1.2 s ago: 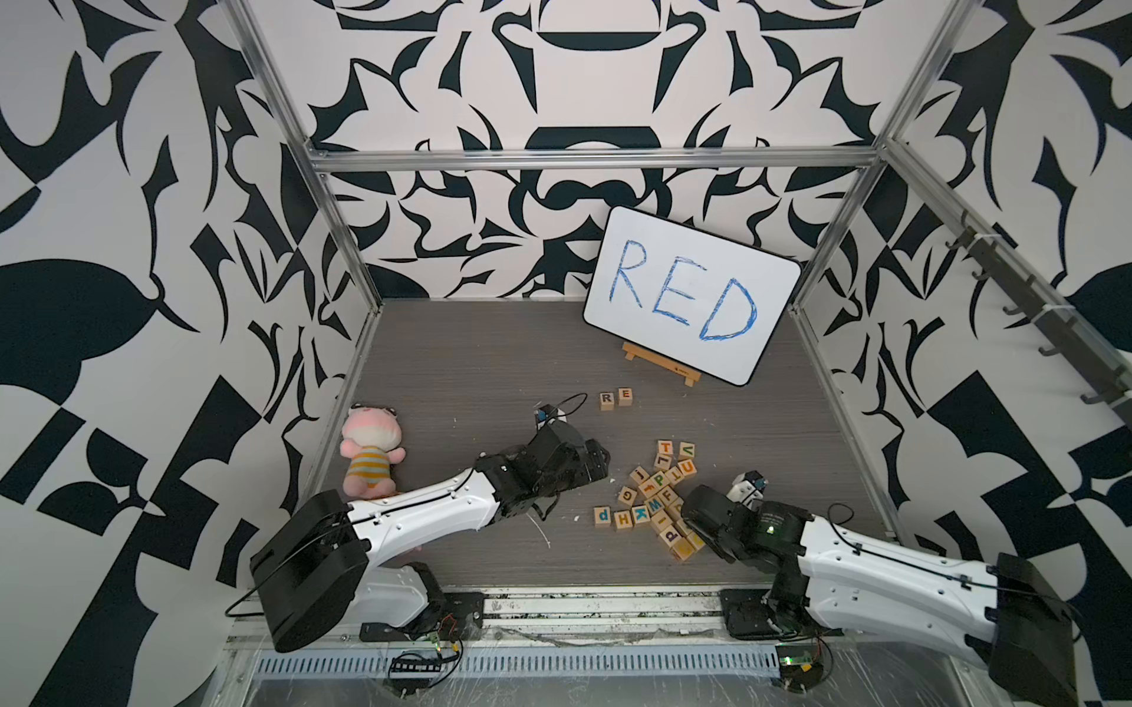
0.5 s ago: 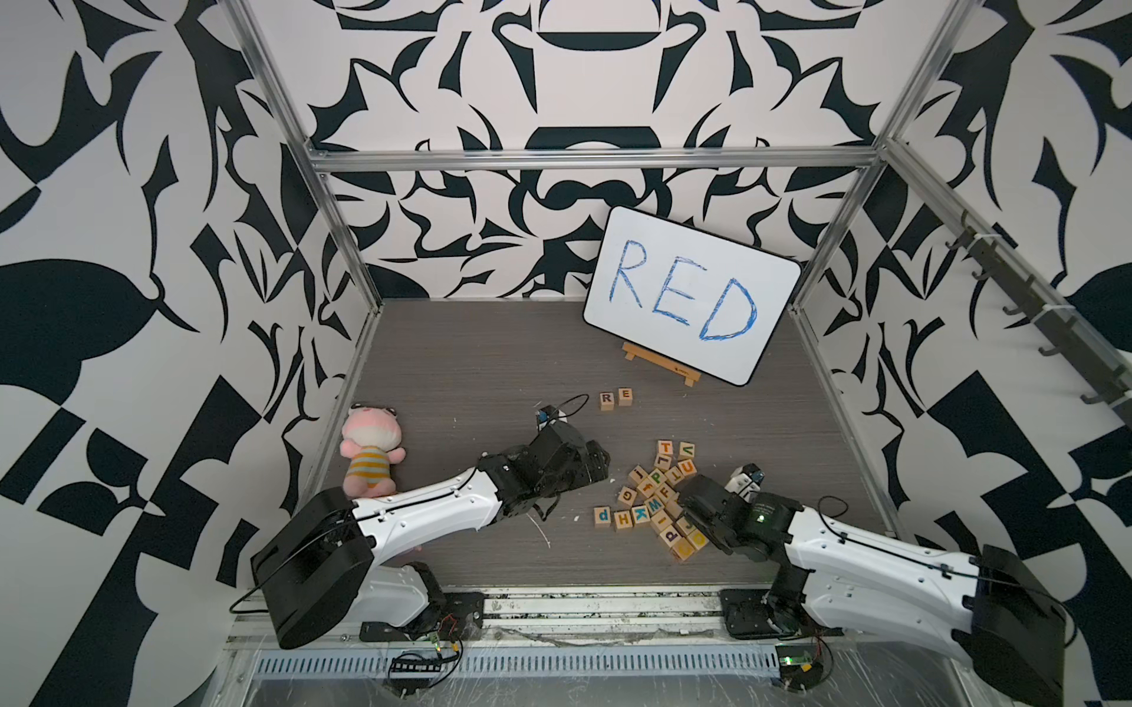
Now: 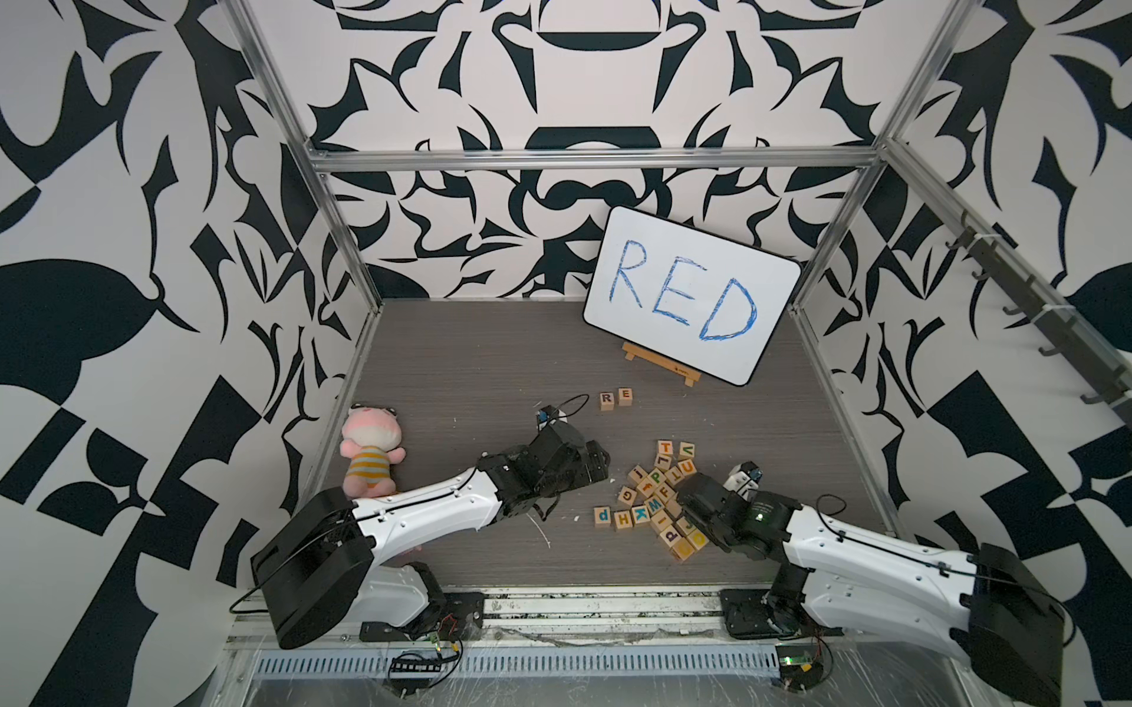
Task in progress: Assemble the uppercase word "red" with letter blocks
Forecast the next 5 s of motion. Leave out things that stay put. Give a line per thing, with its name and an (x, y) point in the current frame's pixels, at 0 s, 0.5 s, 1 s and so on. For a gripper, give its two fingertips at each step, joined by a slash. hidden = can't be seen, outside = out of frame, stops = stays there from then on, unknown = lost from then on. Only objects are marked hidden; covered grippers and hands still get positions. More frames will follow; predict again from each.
left gripper: (594, 447)/(608, 463) (594, 447)/(608, 463) (594, 447)/(608, 463) (594, 447)/(608, 463) (597, 444)/(611, 460) (596, 440)/(612, 454) (582, 438)/(600, 452) (575, 440)/(592, 452) stops
right gripper: (683, 514)/(695, 498) (685, 514)/(695, 500) (685, 514)/(695, 502) (679, 511)/(690, 498) (670, 486)/(682, 475) (651, 445)/(665, 437) (630, 384)/(644, 380) (635, 396)/(651, 392) (637, 398)/(653, 395) (636, 398)/(655, 396) (642, 397)/(664, 396)

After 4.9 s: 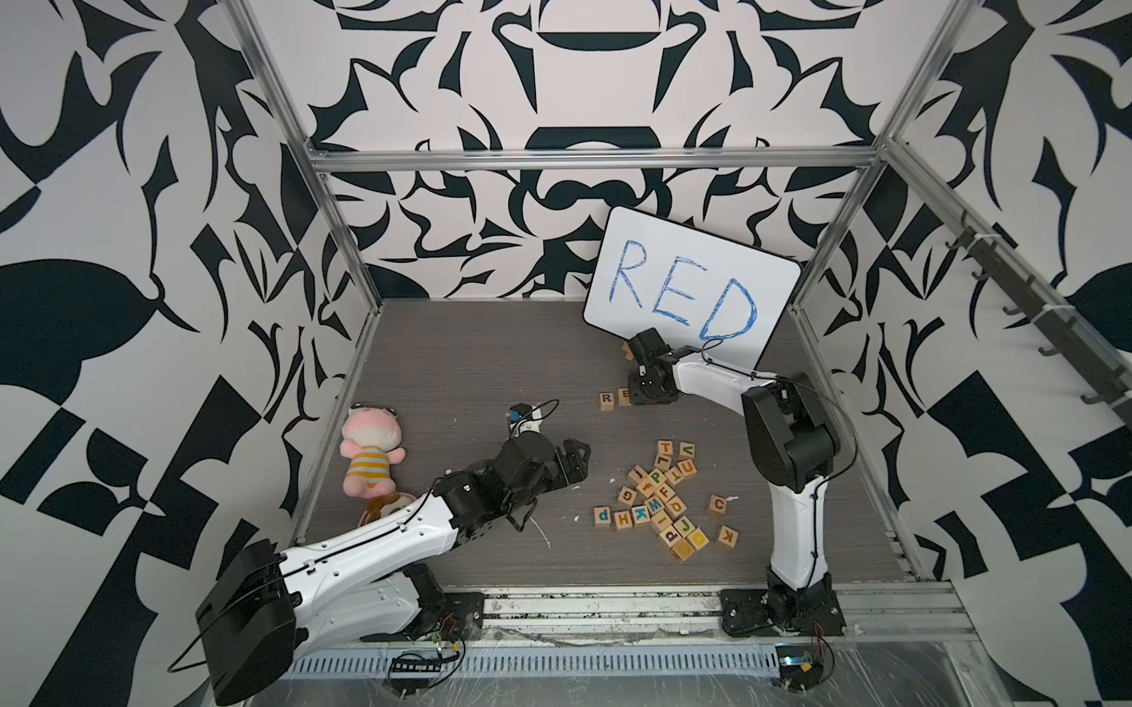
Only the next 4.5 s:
left gripper: (571, 440)/(589, 452) (574, 427)/(595, 432) (578, 414)/(600, 412) (562, 400)/(592, 393) (469, 385)/(525, 381) (436, 388)/(491, 386) (416, 396)/(466, 396) (402, 398)/(451, 396) stops
right gripper: (635, 398)/(656, 396) (669, 395)/(695, 397) (703, 393)/(735, 398) (731, 393)/(769, 401) (735, 406)/(787, 412) (728, 412)/(783, 415) (718, 416)/(773, 416) (711, 415)/(766, 415) (707, 412)/(762, 412) (716, 401)/(769, 405)

